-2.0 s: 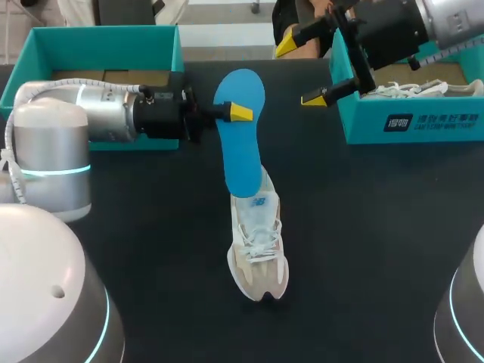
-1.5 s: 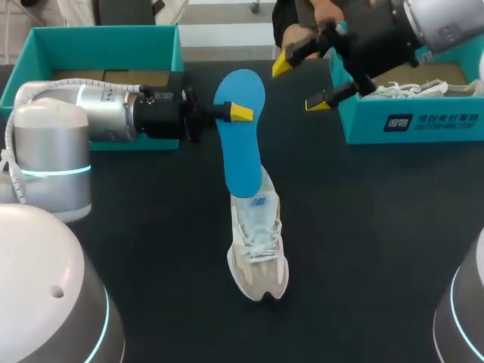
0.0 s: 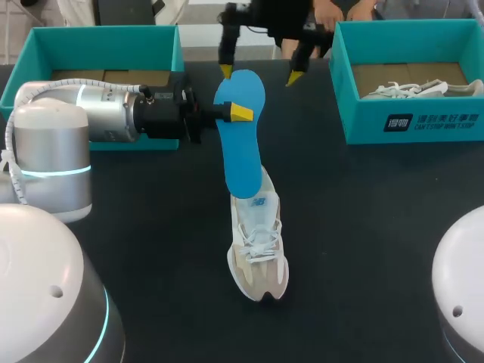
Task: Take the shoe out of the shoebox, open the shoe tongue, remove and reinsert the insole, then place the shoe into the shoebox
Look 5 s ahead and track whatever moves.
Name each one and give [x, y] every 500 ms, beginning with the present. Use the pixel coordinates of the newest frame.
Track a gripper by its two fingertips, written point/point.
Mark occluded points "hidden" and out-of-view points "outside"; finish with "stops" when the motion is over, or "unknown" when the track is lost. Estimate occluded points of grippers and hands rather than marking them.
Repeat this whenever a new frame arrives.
blue and black insole: [240, 132] [240, 132] [240, 132] [240, 132] [240, 132] [240, 132] [240, 132] [240, 132] [240, 132] [240, 132] [233, 107]
robot's left gripper: [252, 121]/[252, 119] [252, 121]/[252, 119] [252, 121]/[252, 119] [252, 121]/[252, 119] [252, 121]/[252, 119] [252, 121]/[252, 119] [252, 121]/[252, 119] [252, 121]/[252, 119] [252, 121]/[252, 119] [252, 121]/[252, 119] [245, 106]/[245, 105]
robot's right gripper: [229, 82]/[282, 86] [219, 83]/[273, 79] [218, 82]/[272, 79] [210, 70]/[264, 74] [238, 81]/[288, 90] [251, 98]/[292, 113] [265, 102]/[294, 124] [283, 103]/[297, 130] [288, 106]/[295, 134] stops

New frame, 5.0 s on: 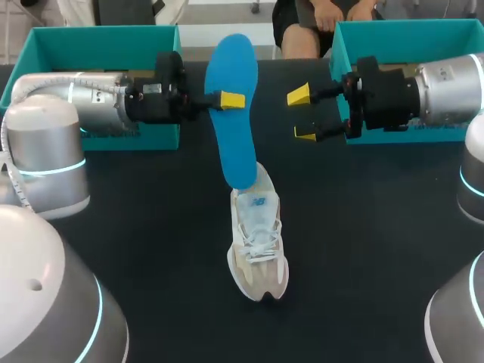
blue and black insole: [233, 107] [228, 89] [223, 77] [219, 82] [216, 96] [220, 104] [231, 105] [241, 107] [256, 107] [265, 108] [267, 110]
robot's left gripper: [245, 106]/[245, 105] [239, 96]/[238, 97] [236, 93]/[236, 95] [235, 94]/[235, 97] [230, 100]/[230, 103] [229, 103]/[230, 105] [231, 103]/[232, 105] [244, 104]/[245, 106] [269, 106]/[269, 108] [276, 106]/[277, 108] [276, 105]/[277, 107]
robot's right gripper: [287, 106]/[294, 134] [287, 106]/[294, 134] [287, 106]/[294, 134] [287, 106]/[294, 134] [287, 106]/[294, 134] [287, 106]/[294, 134] [287, 106]/[294, 134] [279, 108]/[284, 135] [259, 116]/[262, 132] [257, 120]/[258, 128] [255, 123]/[256, 128]

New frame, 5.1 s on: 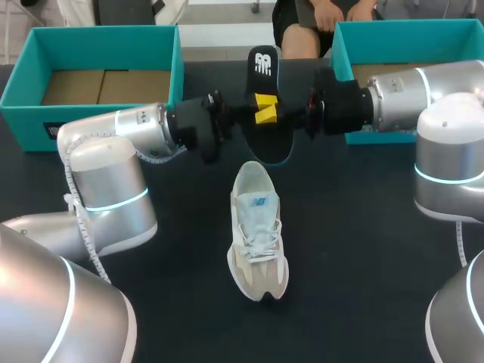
blue and black insole: [267, 110] [268, 110] [272, 105] [274, 101] [271, 94] [268, 89] [268, 89] [269, 94] [265, 94] [260, 107] [255, 120]
robot's left gripper: [277, 105]/[277, 107] [275, 104]/[276, 108] [248, 85]/[252, 122] [221, 99]/[222, 144] [211, 114]/[210, 156] [212, 113]/[210, 154] [212, 113]/[210, 154] [212, 122]/[209, 163] [212, 161]/[205, 199] [222, 182]/[215, 219] [229, 180]/[223, 217]
robot's right gripper: [255, 124]/[256, 128] [255, 126]/[256, 127] [260, 121]/[261, 122] [263, 120]/[264, 121] [259, 114]/[259, 114] [257, 114]/[257, 115] [257, 114]/[257, 114] [258, 120]/[258, 120] [255, 124]/[255, 124] [254, 126]/[254, 125] [243, 149]/[243, 148]

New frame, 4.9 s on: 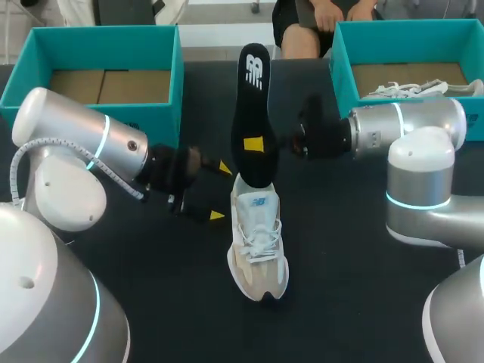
blue and black insole: [255, 119] [254, 123] [254, 128] [255, 139] [253, 155] [254, 172] [254, 174] [252, 178] [252, 187] [255, 193] [255, 194]
robot's right gripper: [244, 148]/[244, 147] [243, 150]/[243, 149] [244, 155]/[244, 154] [245, 164]/[245, 164] [244, 180]/[244, 179] [245, 202]/[245, 202] [244, 200]/[244, 194] [245, 183]/[245, 177] [246, 199]/[246, 198] [247, 203]/[247, 199] [249, 186]/[249, 184]

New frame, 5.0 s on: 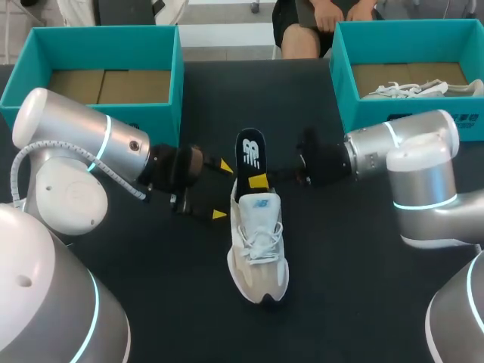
blue and black insole: [255, 194] [255, 201] [255, 208] [255, 224] [256, 226] [256, 231] stops
robot's right gripper: [249, 186]/[249, 184] [248, 206]/[248, 206] [248, 188]/[248, 184] [246, 198]/[246, 198] [245, 203]/[245, 200] [246, 190]/[246, 189] [244, 208]/[245, 207] [241, 194]/[241, 189] [232, 173]/[232, 166] [251, 156]/[254, 152] [259, 147]/[259, 147]

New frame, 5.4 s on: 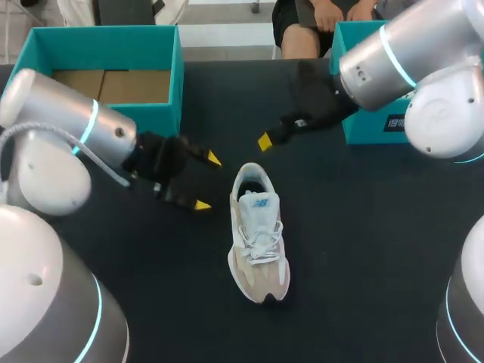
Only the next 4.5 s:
robot's left gripper: [219, 173]/[211, 210] [189, 154]/[174, 190] [185, 152]/[170, 187] stops
robot's right gripper: [261, 149]/[261, 149] [253, 166]/[253, 166] [251, 168]/[251, 168] [250, 167]/[250, 167] [254, 178]/[254, 178] [250, 193]/[250, 193] [249, 193]/[249, 193] [252, 201]/[252, 201] [255, 210]/[255, 210] [258, 207]/[258, 207]

